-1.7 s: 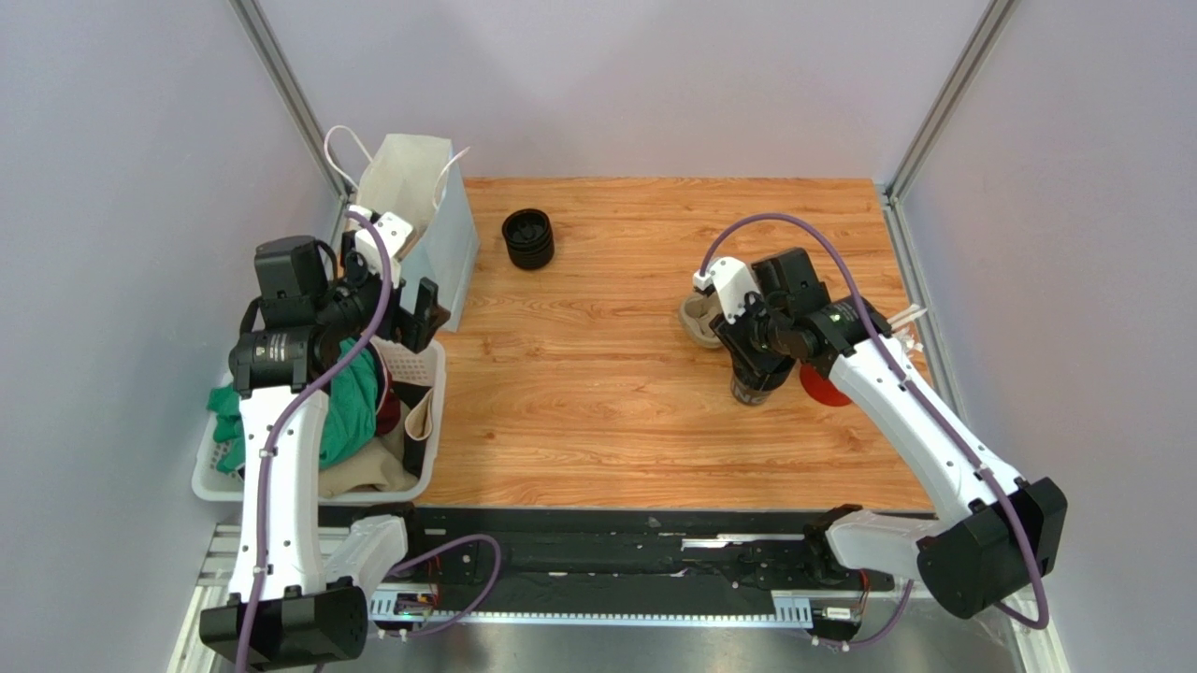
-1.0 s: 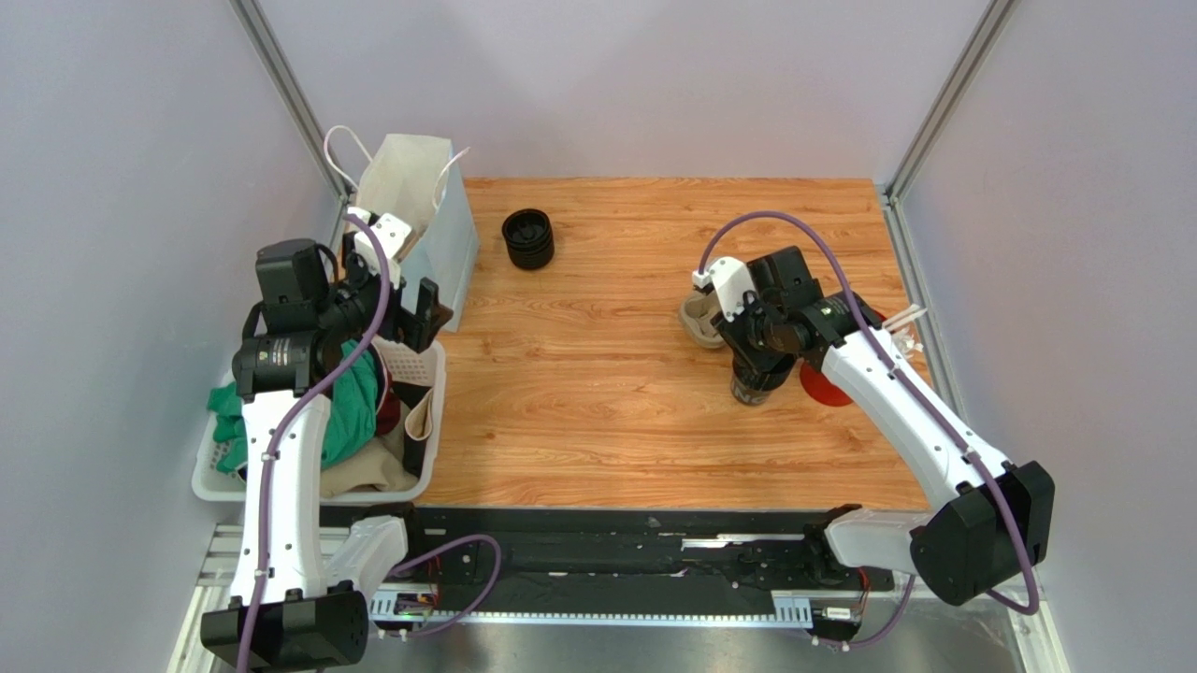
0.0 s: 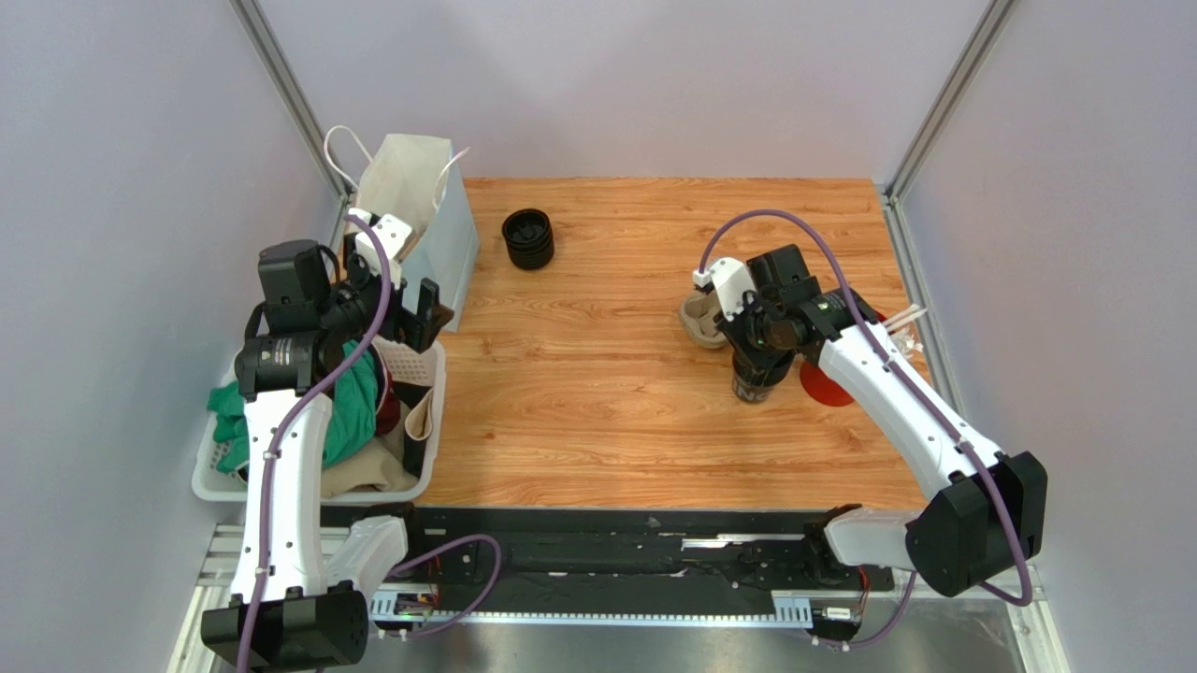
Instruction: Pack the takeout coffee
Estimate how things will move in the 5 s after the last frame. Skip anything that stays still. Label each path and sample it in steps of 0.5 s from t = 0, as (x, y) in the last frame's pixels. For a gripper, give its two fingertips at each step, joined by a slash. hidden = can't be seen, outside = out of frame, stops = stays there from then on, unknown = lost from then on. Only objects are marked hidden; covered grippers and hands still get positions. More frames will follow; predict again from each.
robot's right gripper: (741, 360)/(744, 358) (746, 356)/(746, 356) (750, 350)/(751, 349) (748, 351)/(751, 348) (744, 354)/(751, 349) (747, 353)/(749, 351) (751, 349)/(751, 349) (759, 340)/(759, 340) stops

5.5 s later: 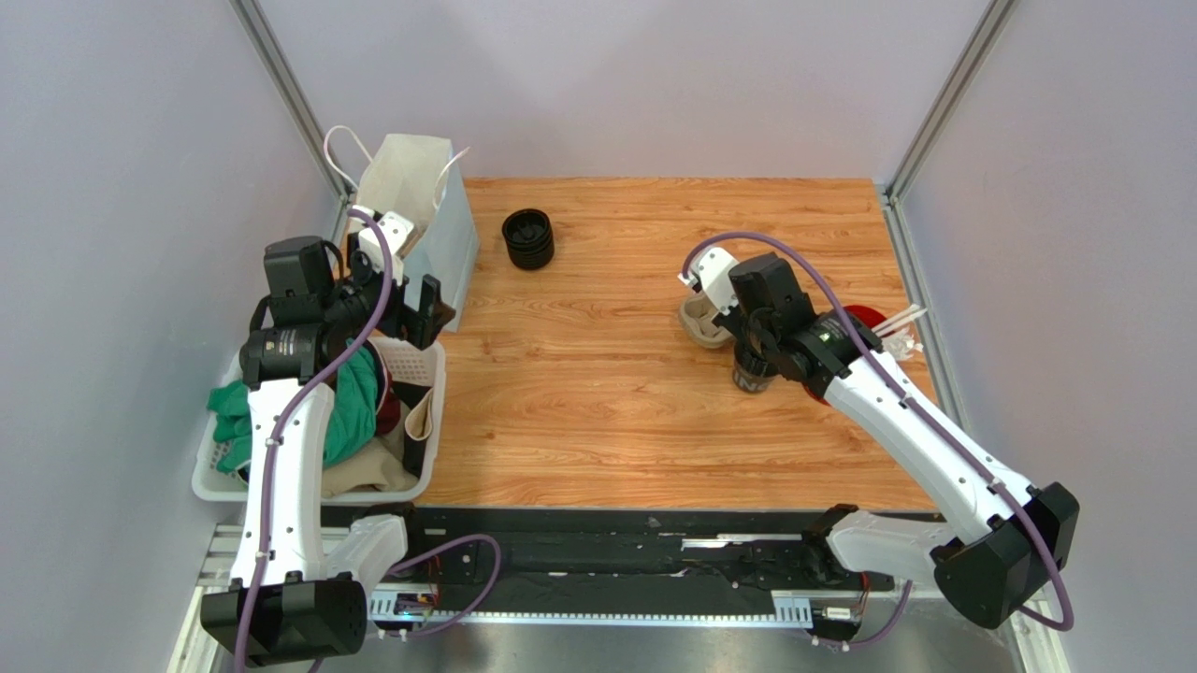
translucent brown cup: (765, 342) (771, 330) (780, 307) (761, 279) (658, 288) (610, 319) (603, 336) (599, 344) stops
robot's left gripper: (407, 282)/(452, 310) (407, 282)/(452, 310) (407, 283)/(452, 310) (408, 283)/(452, 310) (404, 281)/(450, 307) (402, 280)/(449, 305) (402, 280)/(449, 305) (402, 280)/(449, 305) (402, 280)/(448, 305) (403, 280)/(449, 306) (430, 274)/(471, 308)
robot's right gripper: (762, 320)/(762, 320) (760, 315)/(760, 315) (768, 292)/(768, 292) (762, 277)/(762, 277) (649, 299)/(649, 299) (592, 335)/(592, 335) (590, 349)/(590, 349) (587, 359)/(587, 359) (585, 366)/(587, 361) (584, 385)/(592, 349) (630, 335)/(658, 282)

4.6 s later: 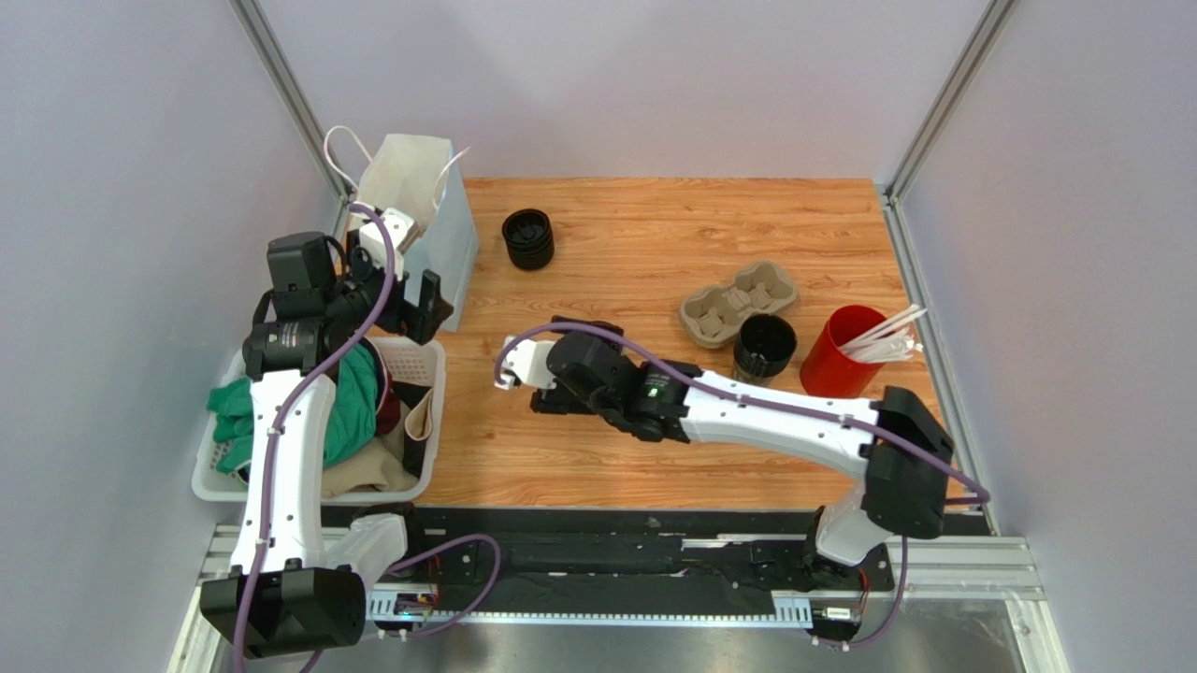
black round cup lid: (527, 230) (527, 230) hidden (527, 230) (527, 230) (527, 230) (527, 230) (526, 227) (524, 213) (538, 199) (545, 257)
robot's left gripper: (405, 280)/(450, 306) (456, 266)/(493, 306) (520, 236)/(544, 274) (535, 224)/(554, 256) (527, 228)/(543, 255) (529, 238)/(543, 259) (532, 242)/(539, 254) (534, 240)/(537, 244) (535, 230)/(538, 233) (549, 206)/(552, 211) (549, 270)/(548, 276)
robot's right gripper: (576, 378)/(589, 330) (659, 313)/(694, 264) (686, 317)/(724, 272) (689, 314)/(728, 270) (686, 319)/(723, 276) (687, 317)/(724, 275) (686, 318)/(723, 277) (686, 318)/(723, 277) (685, 317)/(722, 277) (679, 318)/(716, 277) (650, 288)/(682, 236)

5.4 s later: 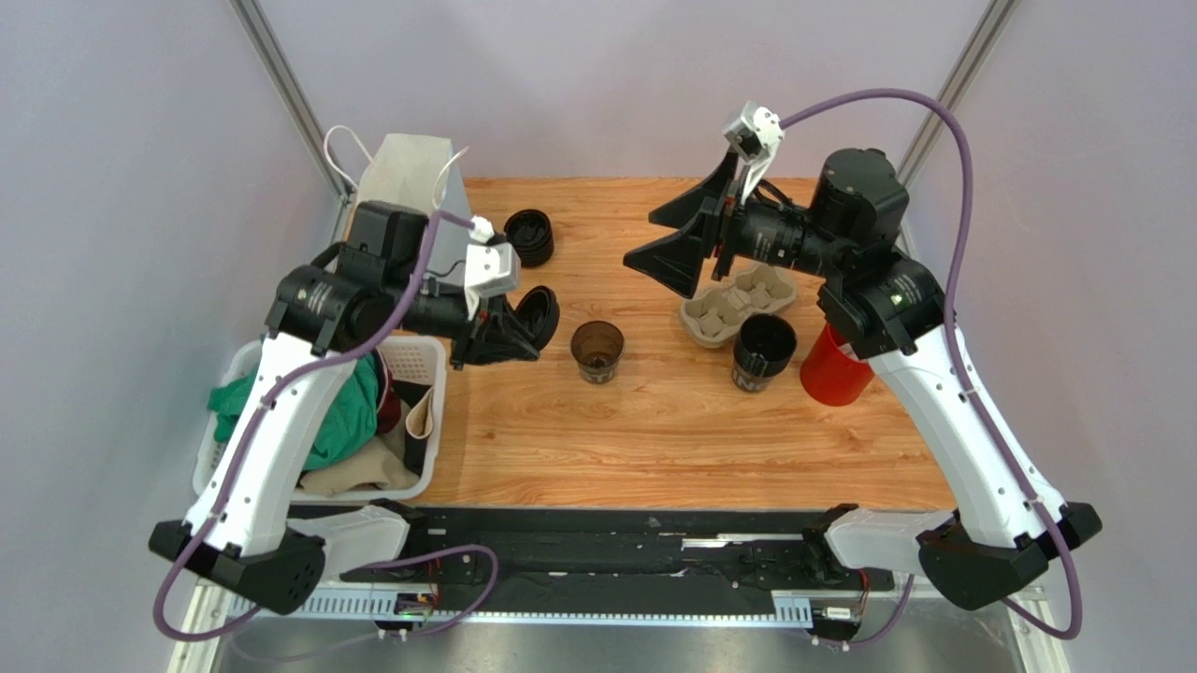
black round cup lid: (535, 318) (518, 318) (531, 305) (535, 309) (536, 310) (540, 310) (579, 280) (622, 253) (613, 275) (598, 281) (593, 281)
robot's left gripper: (539, 347)/(540, 353) (537, 320)/(539, 324) (547, 329)/(549, 333) (553, 344)/(554, 348) (552, 343)/(552, 348) (545, 315)/(557, 362) (516, 277)/(539, 334) (559, 260)/(563, 296) (574, 273)/(562, 308) (586, 282)/(578, 309) (586, 288)/(583, 302)
robot's right gripper: (627, 253)/(651, 214) (574, 298)/(593, 292) (550, 304)/(568, 300) (549, 298)/(558, 297) (549, 302)/(553, 301) (552, 305)/(556, 304) (604, 257)/(609, 255) (649, 248)/(653, 241) (634, 270)/(636, 263) (618, 273)/(621, 266) (612, 275)/(614, 269)

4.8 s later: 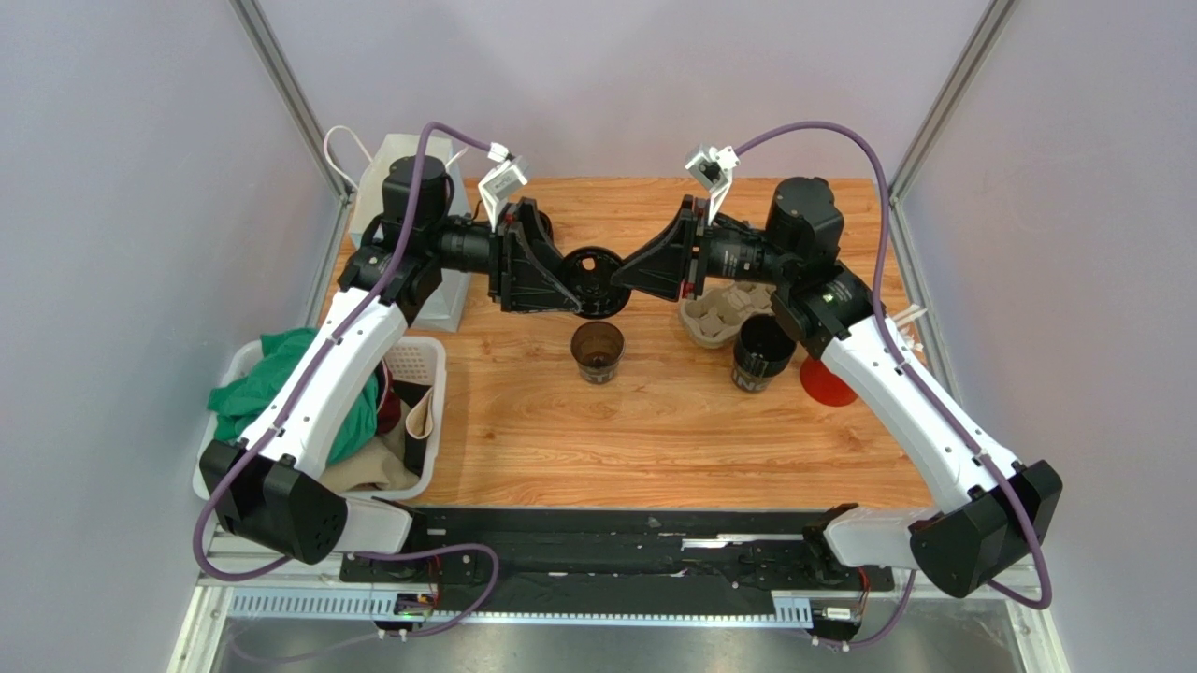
black round cup lid: (593, 282) (593, 280) (571, 297) (532, 308) (528, 323) (572, 357) (609, 372) (615, 368) (616, 368) (619, 372) (623, 379)
robot's left gripper: (586, 286)/(581, 305) (586, 291)/(585, 298) (557, 293)/(560, 307) (517, 311)/(520, 325) (501, 303)/(502, 317) (578, 335)/(573, 347) (604, 351)/(599, 359) (607, 349)/(602, 356) stops
robot's right gripper: (612, 275)/(615, 269) (611, 275)/(614, 267) (628, 295)/(635, 262) (638, 349)/(634, 313) (640, 360)/(634, 325) (639, 394)/(630, 358) (630, 398)/(624, 364) (623, 395)/(619, 370) (628, 405)/(622, 380) (623, 394)/(622, 388) (623, 397)/(623, 396)

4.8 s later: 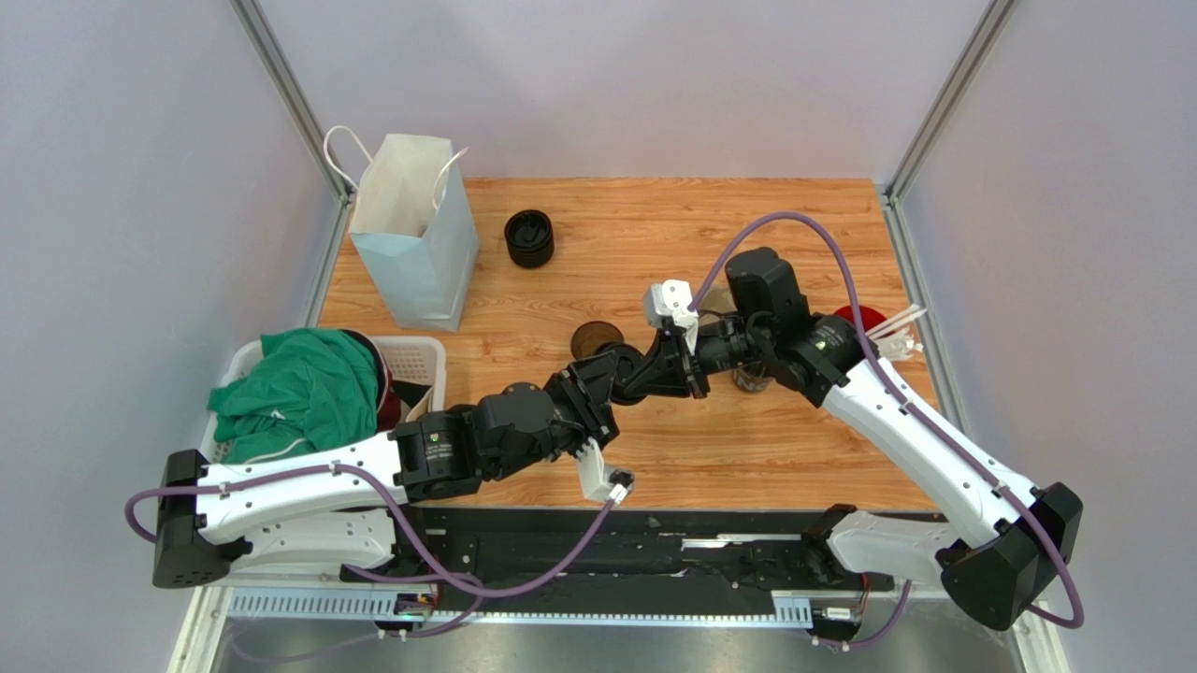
black round cup lid: (621, 374) (625, 385) (641, 347) (667, 313) (673, 314) (671, 314) (629, 309) (610, 317) (599, 331) stops
robot's left gripper: (613, 355)/(608, 362) (606, 322)/(590, 352) (496, 258)/(503, 312) (463, 216)/(501, 276) (495, 257)/(533, 315) (500, 263)/(540, 302) (524, 279)/(559, 313) (528, 285)/(560, 306) (539, 277)/(568, 300) (546, 299)/(573, 318) (546, 300)/(573, 319)
robot's right gripper: (623, 392)/(623, 391) (624, 401)/(624, 400) (641, 363)/(642, 362) (661, 329)/(661, 328) (667, 331)/(668, 330) (665, 331)/(666, 330) (622, 323)/(622, 322) (604, 332)/(604, 331) (593, 348)/(593, 347) stops

